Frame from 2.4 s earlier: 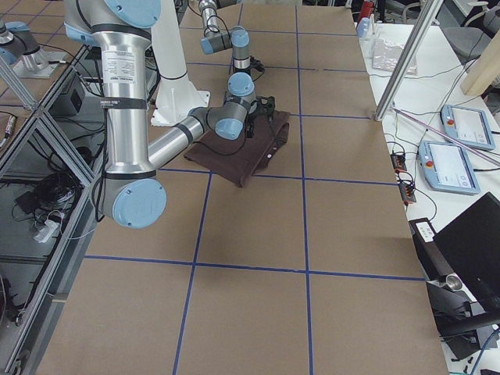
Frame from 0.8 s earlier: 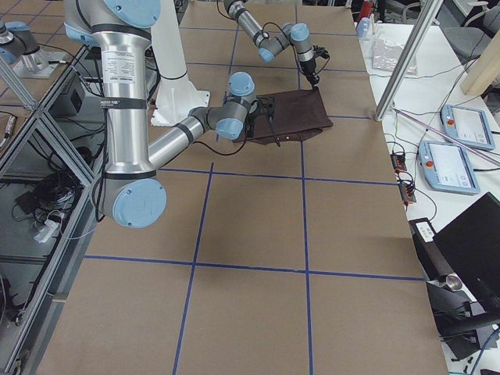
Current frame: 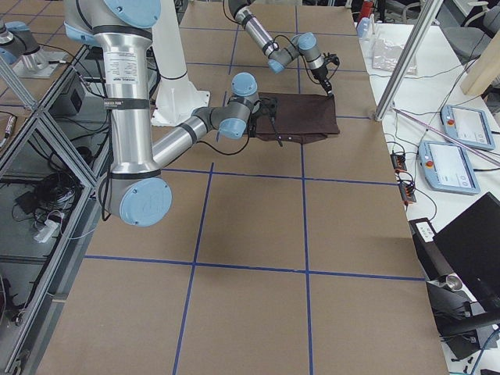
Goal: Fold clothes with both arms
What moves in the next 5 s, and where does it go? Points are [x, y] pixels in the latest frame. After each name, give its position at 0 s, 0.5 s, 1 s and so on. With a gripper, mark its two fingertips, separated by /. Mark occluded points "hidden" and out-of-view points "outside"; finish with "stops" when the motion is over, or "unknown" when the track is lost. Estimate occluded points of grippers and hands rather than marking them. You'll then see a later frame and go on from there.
robot's left gripper: [330, 96]/[330, 96] [333, 87]/[336, 91] [321, 71]/[326, 77] [313, 63]/[317, 69] [312, 63]/[316, 69] stops
robot's right gripper: [256, 115]/[254, 134] [257, 118]/[255, 136] [257, 113]/[255, 128] [245, 117]/[245, 129] [241, 125]/[241, 137] [240, 128]/[240, 139] [241, 131]/[241, 142] [244, 134]/[245, 144] [247, 140]/[248, 151] [255, 140]/[256, 151] [267, 126]/[268, 138]

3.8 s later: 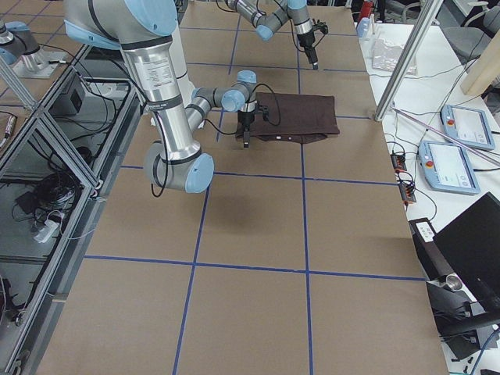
robot's left gripper: [311, 64]/[315, 70] [311, 64]/[315, 70] [310, 64]/[314, 69] [309, 63]/[312, 69] [310, 60]/[313, 66] [309, 59]/[313, 64] [309, 58]/[313, 64] [309, 57]/[312, 62] [309, 54]/[311, 59] [294, 57]/[298, 60] [256, 79]/[264, 83]
robot's right gripper: [246, 138]/[246, 148] [251, 142]/[252, 153] [262, 131]/[264, 142] [276, 120]/[278, 131] [289, 126]/[292, 136] [293, 129]/[296, 140] [293, 131]/[297, 141] [302, 141]/[306, 151] [320, 147]/[325, 159] [311, 128]/[315, 142] [281, 112]/[281, 127]

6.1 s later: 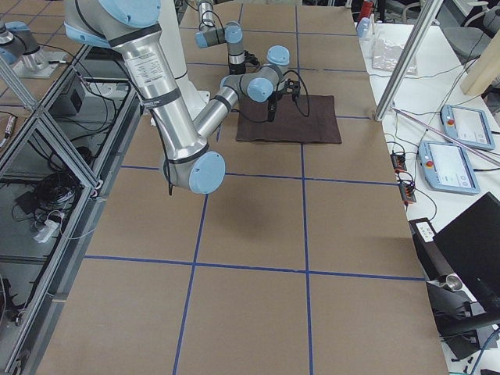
robot's right gripper: [271, 106]/[270, 121] [271, 107]/[270, 122] [271, 107]/[270, 122] [271, 107]/[270, 122] [271, 107]/[270, 122] [264, 107]/[257, 121] [252, 115]/[242, 127] [249, 125]/[238, 136] [249, 132]/[239, 142] stops

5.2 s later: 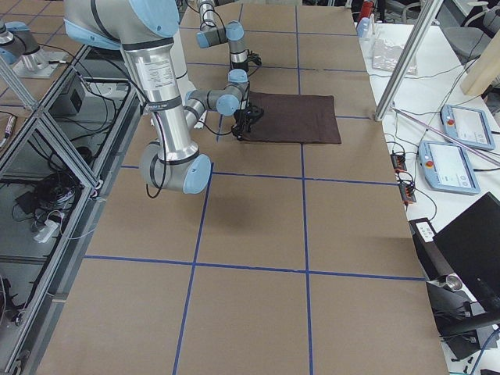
dark brown shirt: [287, 118] [288, 118] [289, 117] [286, 117] [278, 116] [271, 114] [271, 114] [280, 115] [290, 117] stops
robot's left gripper: [245, 95]/[245, 95] [245, 95]/[245, 95] [245, 95]/[245, 95] [245, 95]/[245, 95] [237, 87]/[238, 88] [223, 79]/[224, 79] [241, 75]/[241, 75] [290, 79]/[290, 79] [313, 77]/[317, 81] [315, 71]/[320, 77] [310, 56]/[314, 61]
robot's right gripper: [248, 132]/[240, 140] [248, 131]/[242, 138] [246, 132]/[246, 133] [247, 129]/[247, 129] [235, 122]/[234, 122] [226, 116]/[226, 116] [253, 112]/[252, 112] [295, 120]/[295, 120] [317, 131]/[315, 136] [326, 125]/[320, 139] [315, 111]/[312, 124]

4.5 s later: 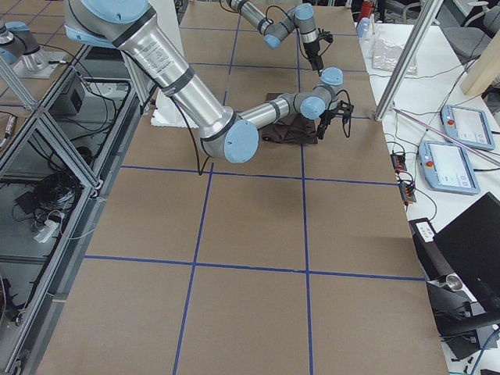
dark brown shirt: [289, 118] [289, 118] [289, 118] [289, 118] [289, 118] [289, 118] [293, 120] [298, 122] [304, 124] stops
robot's left gripper: [315, 71]/[320, 76] [310, 55]/[314, 60] [310, 48]/[313, 54] [309, 48]/[313, 54] [309, 47]/[313, 54] [309, 47]/[313, 54] [310, 48]/[313, 54] [311, 47]/[315, 53] [312, 47]/[315, 53] [314, 44]/[317, 50] [319, 17]/[318, 24]
robot's right gripper: [326, 125]/[320, 138] [314, 110]/[311, 123] [285, 112]/[288, 122] [273, 120]/[277, 127] [274, 123]/[275, 126] [275, 126]/[275, 126] [292, 124]/[292, 124] [320, 129]/[320, 129] [331, 133]/[332, 135] [340, 127]/[344, 140] [332, 152]/[339, 170]

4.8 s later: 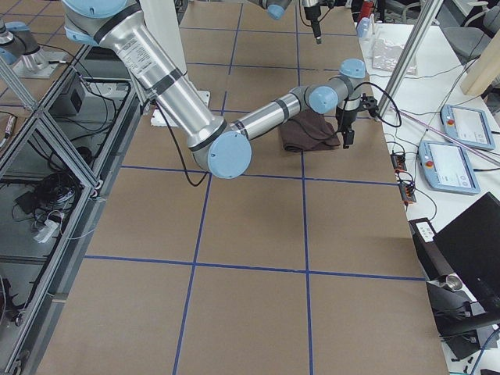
robot's left gripper: [318, 30]/[319, 36] outside/[312, 4] outside outside outside outside outside outside stops
robot's right gripper: [338, 140]/[344, 156] [311, 188]/[320, 211] [276, 227]/[281, 256] [258, 242]/[259, 272] [264, 257]/[263, 287] [281, 236]/[278, 263] [281, 223]/[277, 250] [273, 227]/[270, 254] stops

